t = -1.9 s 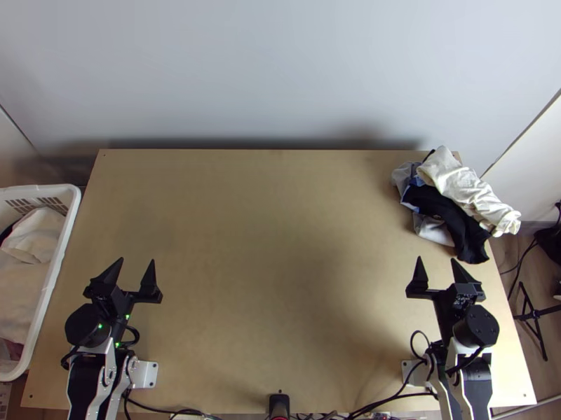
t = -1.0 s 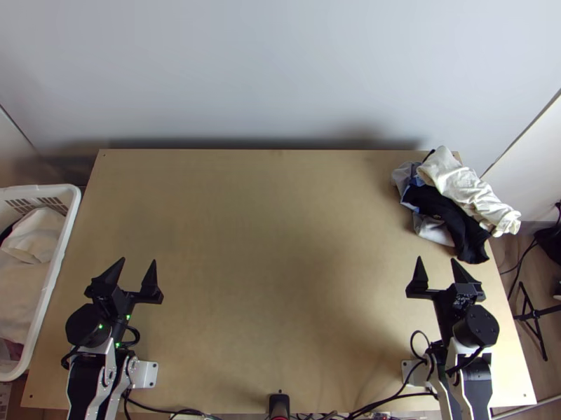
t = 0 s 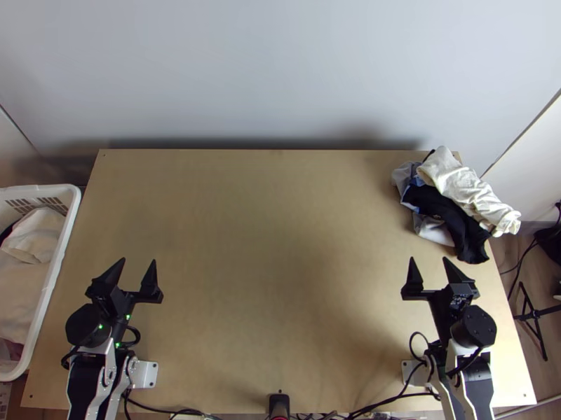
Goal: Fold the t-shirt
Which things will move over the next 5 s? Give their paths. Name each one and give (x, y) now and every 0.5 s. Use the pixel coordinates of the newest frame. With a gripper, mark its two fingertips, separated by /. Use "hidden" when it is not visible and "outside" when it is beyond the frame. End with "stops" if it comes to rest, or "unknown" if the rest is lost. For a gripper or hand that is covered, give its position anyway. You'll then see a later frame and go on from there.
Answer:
robot's left gripper: (129, 261)/(160, 263) (126, 261)/(158, 263) (121, 257)/(154, 259) (118, 249)/(152, 254) (105, 211)/(141, 214) (96, 164)/(134, 163) (111, 132)/(147, 129) (91, 135)/(123, 125) (26, 182)/(55, 165) (5, 221)/(29, 201) outside/(20, 220)
robot's right gripper: (408, 258)/(443, 258) (410, 257)/(445, 258) (420, 248)/(457, 249) (433, 223)/(474, 226) (441, 179)/(485, 181) (434, 123)/(478, 125) (420, 109)/(461, 110) (415, 118)/(455, 118) (406, 141)/(444, 140) (409, 156)/(448, 154) (415, 160)/(455, 157)

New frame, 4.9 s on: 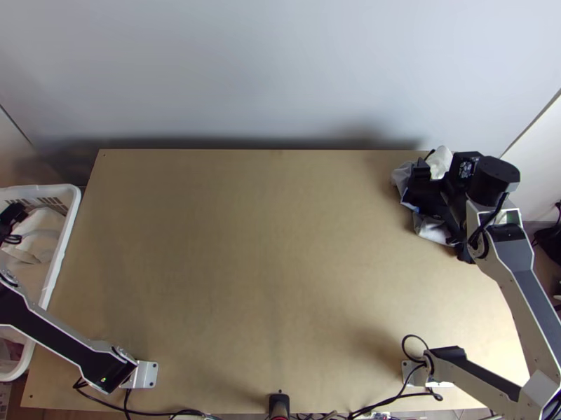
white printed t-shirt: (23, 273) (23, 273) (23, 273) (23, 273) (23, 273) (23, 273) (24, 268) (42, 253) (74, 237) (116, 234) (166, 242)
robot's left gripper: (1, 238)/(22, 217) (2, 253)/(23, 232) (11, 256)/(31, 235) (17, 252)/(36, 231) (28, 245)/(33, 240) (31, 236)/(31, 236) (25, 208)/(25, 208) (90, 178)/(90, 178) (177, 164)/(177, 164) (264, 197)/(264, 197) (335, 232)/(335, 232)
robot's right gripper: (415, 159)/(455, 156) (417, 160)/(458, 157) (416, 160)/(457, 157) (414, 160)/(455, 156) (418, 156)/(460, 152) (414, 158)/(456, 153) (413, 160)/(454, 156) (418, 166)/(459, 164) (424, 173)/(464, 172) (417, 183)/(456, 184) (426, 194)/(463, 198)

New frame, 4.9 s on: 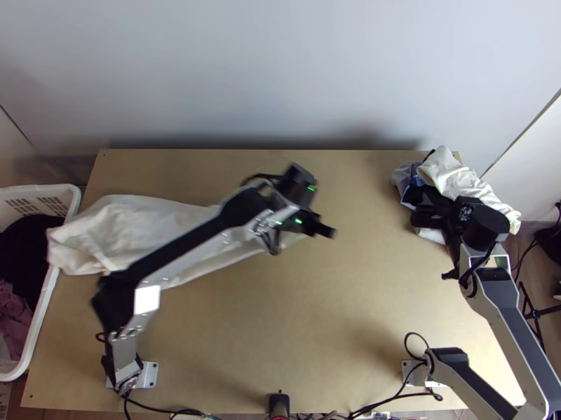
white printed t-shirt: (160, 241) (194, 246) (229, 251) (250, 254) stops
robot's left gripper: (321, 227)/(321, 227) (375, 246)/(375, 246) (407, 259)/(407, 259) (408, 262)/(424, 267) (394, 254)/(421, 265) (357, 263)/(382, 280) (294, 229)/(321, 240) (259, 235)/(287, 244) (249, 239)/(276, 247) (243, 239)/(270, 247) (242, 240)/(269, 248)
robot's right gripper: (421, 194)/(459, 196) (450, 193)/(488, 201) (470, 190)/(509, 202) (476, 191)/(514, 204) (470, 189)/(508, 201) (466, 184)/(503, 194) (433, 203)/(469, 208) (397, 250)/(427, 248) (383, 276)/(411, 271) (379, 281)/(405, 272) (383, 291)/(407, 278)

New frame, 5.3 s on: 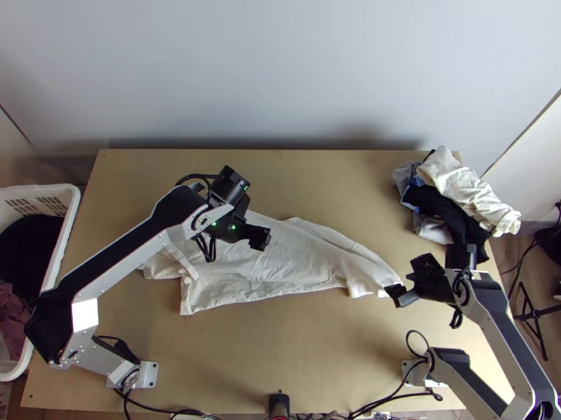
white printed t-shirt: (251, 256) (251, 256) (251, 256) (251, 256) (251, 256) (251, 255) (251, 255) (251, 255) (252, 251) (255, 241) (261, 228)
robot's left gripper: (239, 239)/(267, 246) (233, 239)/(261, 245) (203, 237)/(231, 241) (181, 272)/(206, 280) (170, 289)/(195, 297) (173, 311)/(197, 319) (181, 313)/(206, 318) (195, 316)/(201, 316) (197, 296)/(197, 296) (181, 247)/(181, 247) (158, 199)/(158, 199)
robot's right gripper: (382, 291)/(406, 278) (381, 290)/(399, 280) (387, 282)/(389, 281) (386, 278)/(386, 278) (387, 270)/(387, 269) (387, 262)/(388, 261) (388, 259)/(389, 259) (388, 260)/(389, 259) (391, 258)/(391, 258) (403, 234)/(403, 233) (434, 186)/(435, 186)

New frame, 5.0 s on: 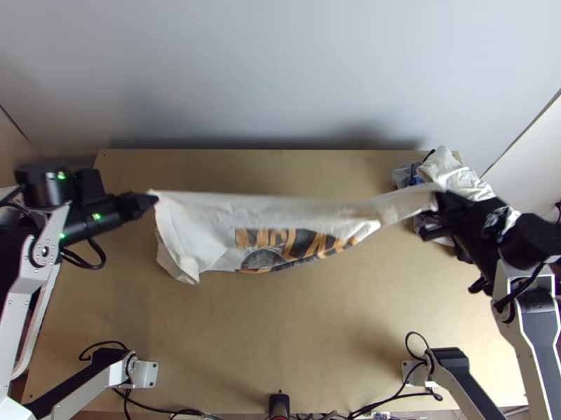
white printed t-shirt: (261, 228) (277, 187) (286, 162) (283, 204) (279, 247) (275, 249) (270, 242) (265, 234) (261, 236) (265, 226) (267, 213)
robot's left gripper: (158, 199)/(158, 199) (121, 142)/(121, 142) (32, 106)/(32, 106) outside outside outside (23, 195)/(23, 195) (76, 187)/(76, 187) (124, 171)/(124, 171) (151, 146)/(151, 146) (162, 128)/(162, 128)
robot's right gripper: (434, 186)/(435, 186) (486, 120)/(487, 120) outside outside outside outside (542, 142)/(543, 142) (434, 151)/(434, 151) (395, 147)/(396, 147) (380, 130)/(380, 130) (375, 108)/(376, 108)

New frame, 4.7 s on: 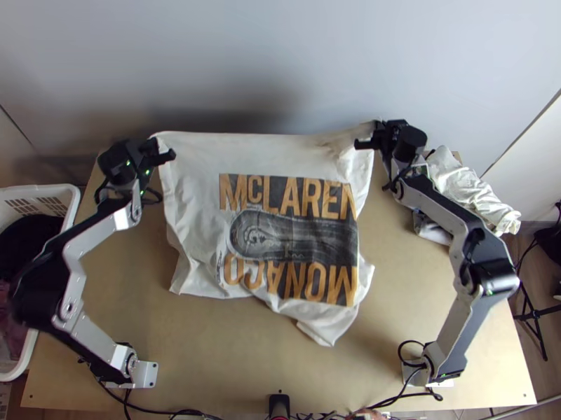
white printed t-shirt: (266, 222) (267, 206) (267, 200) (269, 210) (270, 215) (271, 218) (271, 221) stops
robot's left gripper: (156, 137)/(156, 137) (163, 124)/(163, 124) (163, 130)/(163, 130) (162, 156)/(162, 156) (162, 176)/(162, 176) (159, 185)/(159, 185) (159, 195)/(159, 195) (143, 202)/(169, 205) (142, 230)/(169, 234) (156, 254)/(182, 261) (160, 257)/(185, 264)
robot's right gripper: (378, 119)/(378, 119) (375, 103)/(375, 103) (370, 110)/(371, 110) (372, 142)/(372, 142) (375, 159)/(376, 159) (372, 173)/(372, 173) (369, 185)/(373, 183) (363, 194)/(392, 182) (365, 218)/(395, 207) (354, 257)/(383, 243) (336, 294)/(361, 280)

